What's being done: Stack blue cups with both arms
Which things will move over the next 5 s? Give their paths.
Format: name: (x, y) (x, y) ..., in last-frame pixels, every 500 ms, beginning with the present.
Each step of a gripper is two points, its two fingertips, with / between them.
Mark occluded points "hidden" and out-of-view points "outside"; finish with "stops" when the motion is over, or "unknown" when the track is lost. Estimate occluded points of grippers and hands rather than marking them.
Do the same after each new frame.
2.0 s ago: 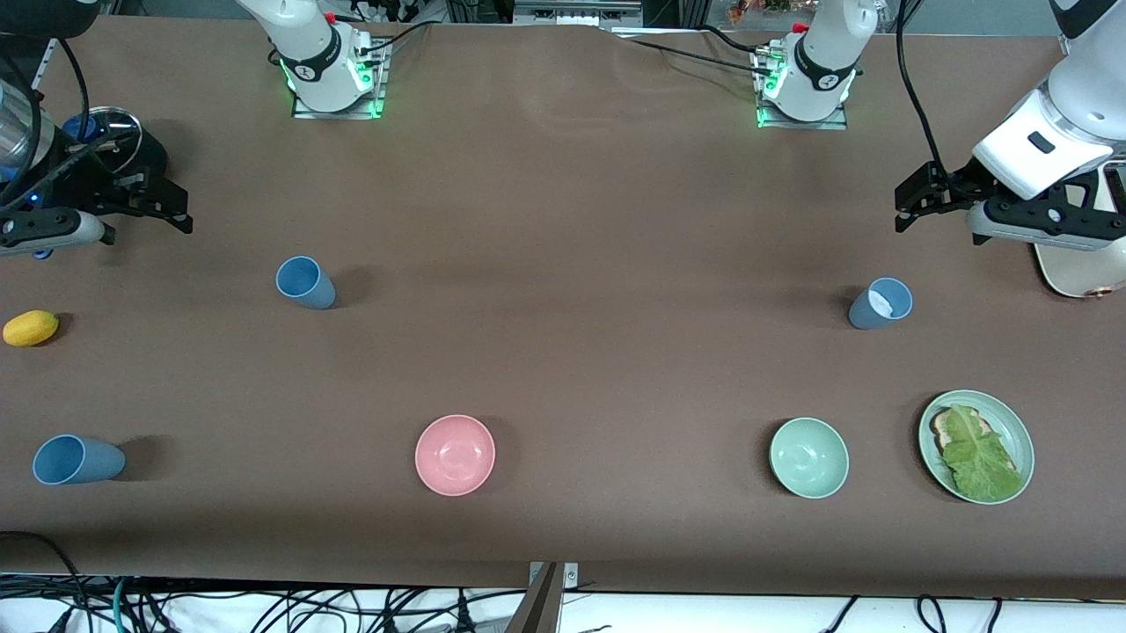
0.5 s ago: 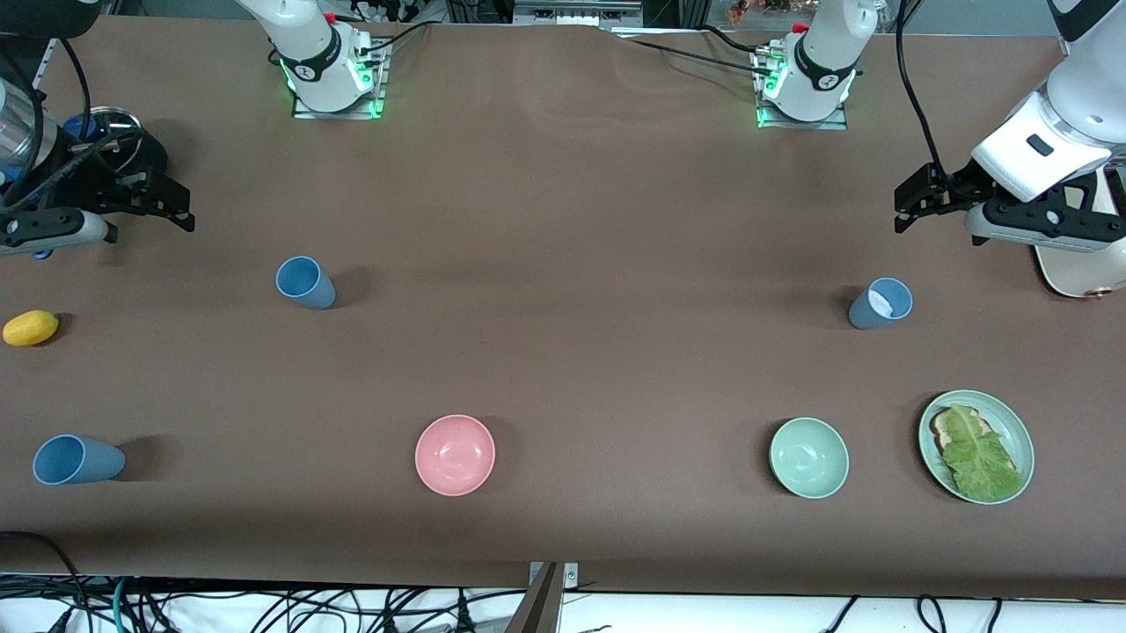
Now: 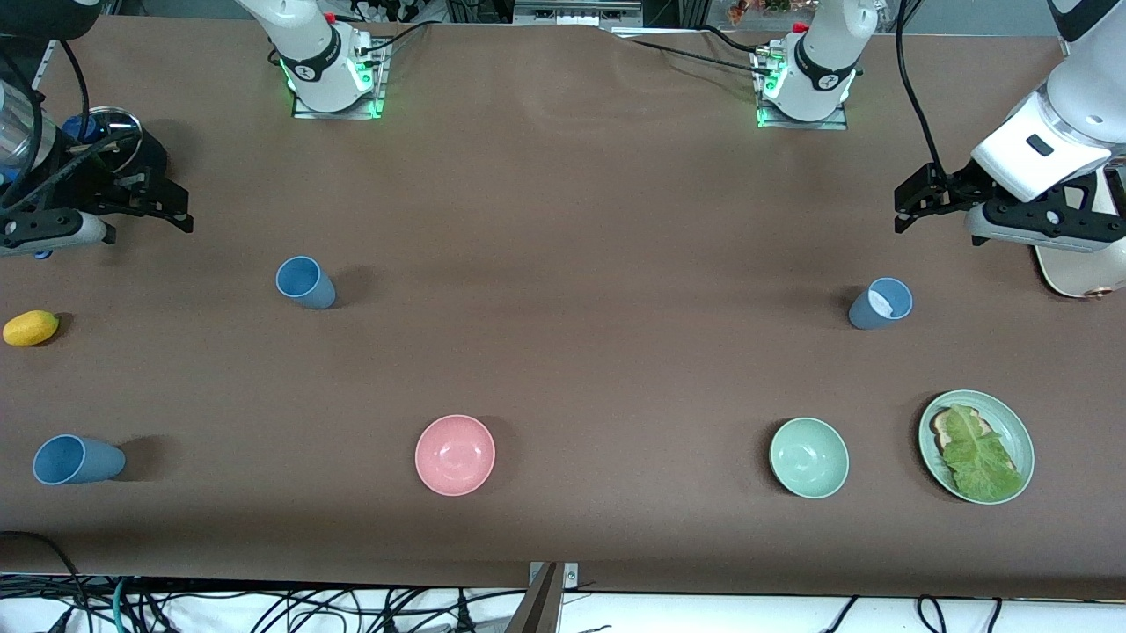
robot's left gripper: (900, 226)/(971, 238) (901, 226)/(972, 238) (903, 229)/(974, 240) (909, 230)/(980, 240) (914, 231)/(985, 240) (914, 231)/(985, 240) (915, 231)/(986, 240) (928, 253)/(992, 256) (928, 295)/(984, 296) (906, 299)/(951, 301) (892, 295)/(906, 296)
robot's right gripper: (118, 237)/(188, 227) (111, 240)/(182, 231) (110, 241)/(182, 232) (108, 242)/(179, 233) (92, 253)/(162, 247) (68, 254)/(137, 252) (107, 251)/(173, 247) (188, 272)/(243, 267) (226, 279)/(275, 275) (241, 278)/(289, 274) (257, 278)/(302, 274)

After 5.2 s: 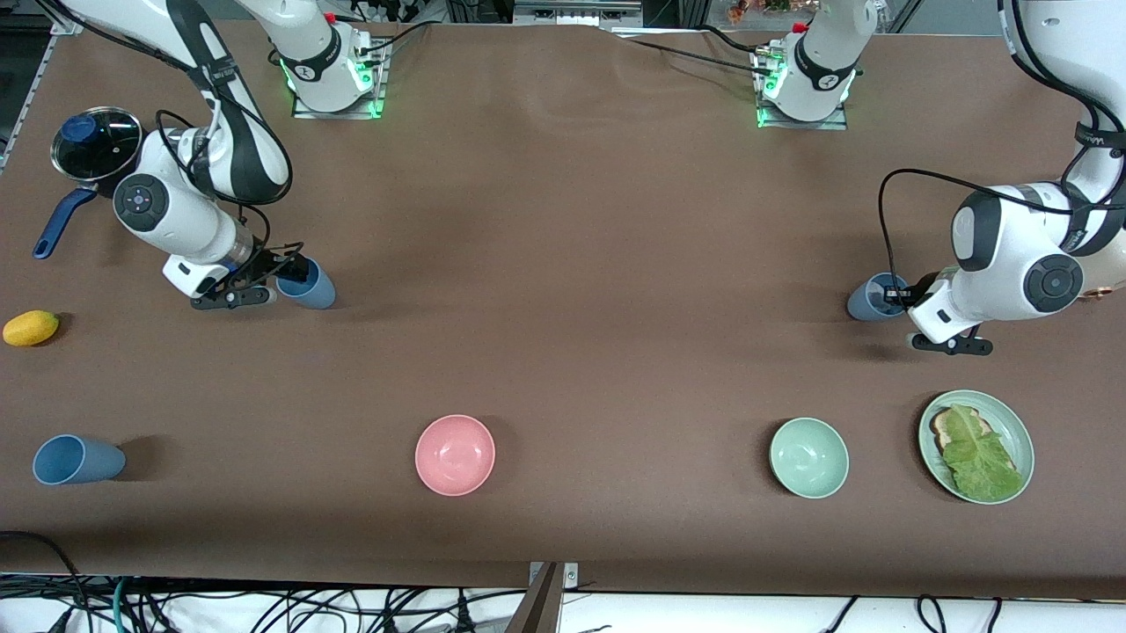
blue cup: (306, 283) (309, 279) (300, 285) (294, 292) (337, 290) (459, 258) (520, 251) (579, 244) (628, 241) (627, 255) (627, 269)
blue cup with pale interior: (878, 297) (783, 300) (660, 295) (621, 293) stops
robot's left gripper: (896, 299)/(897, 299) (800, 302)/(801, 302) (674, 295)/(675, 295) (637, 295)/(643, 294) (661, 273)/(706, 268) (749, 269)/(809, 261) (849, 271)/(913, 274) (936, 260)/(1003, 266) (956, 229)/(1024, 232) stops
robot's right gripper: (265, 280)/(303, 276) (292, 282)/(296, 281) (280, 290)/(282, 290) (270, 297)/(272, 297) (314, 295)/(317, 295) (437, 261)/(440, 261) (572, 216)/(575, 217) (604, 234)/(607, 234) (604, 242)/(607, 243) (606, 256)/(609, 256) (605, 267)/(608, 268)

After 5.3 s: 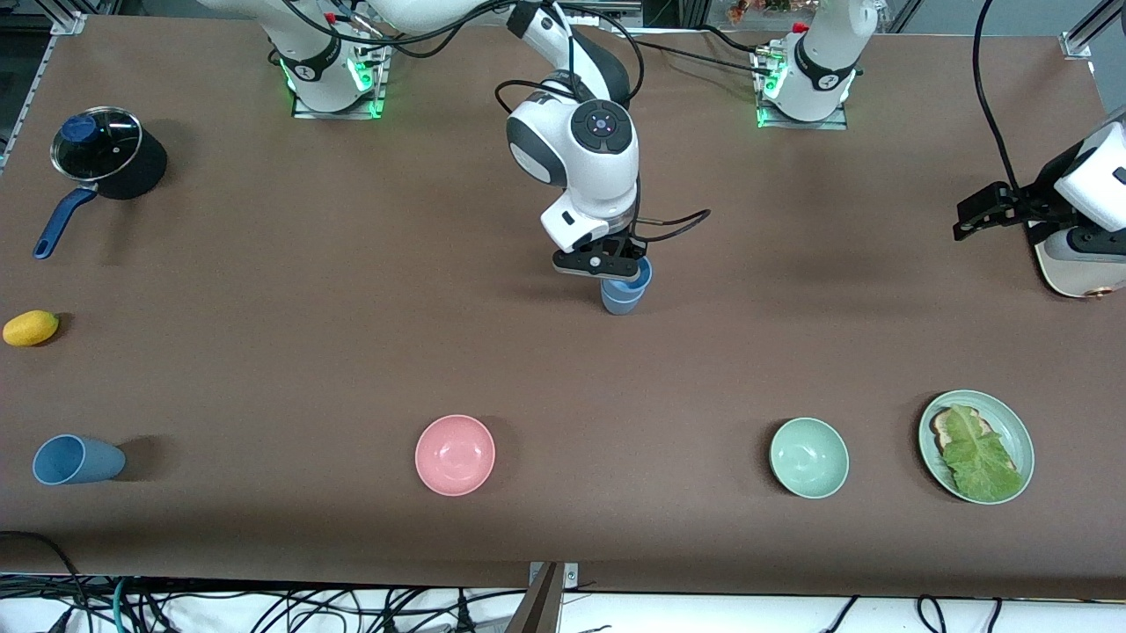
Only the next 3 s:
robot's right gripper: (602, 267)/(611, 268) (572, 270)/(618, 277) (457, 299)/(518, 300) (274, 273)/(344, 268) (172, 231)/(238, 229) (167, 211)/(234, 208) (147, 213)/(217, 209)

